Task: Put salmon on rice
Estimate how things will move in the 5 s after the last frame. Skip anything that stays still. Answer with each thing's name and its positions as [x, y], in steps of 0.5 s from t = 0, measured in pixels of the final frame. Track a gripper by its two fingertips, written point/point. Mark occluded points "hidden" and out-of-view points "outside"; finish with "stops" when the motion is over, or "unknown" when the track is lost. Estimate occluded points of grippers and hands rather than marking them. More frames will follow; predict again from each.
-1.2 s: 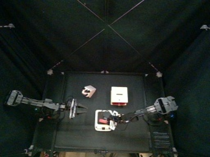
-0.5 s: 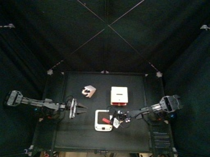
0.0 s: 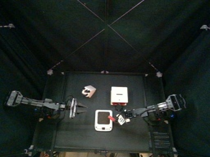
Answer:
red toy salmon slice: [112, 119] [116, 115] [122, 114] [127, 117] stops
right gripper: [111, 121]/[113, 117] [114, 117]/[117, 114] [121, 115]/[124, 113] [125, 118]/[129, 117] stops

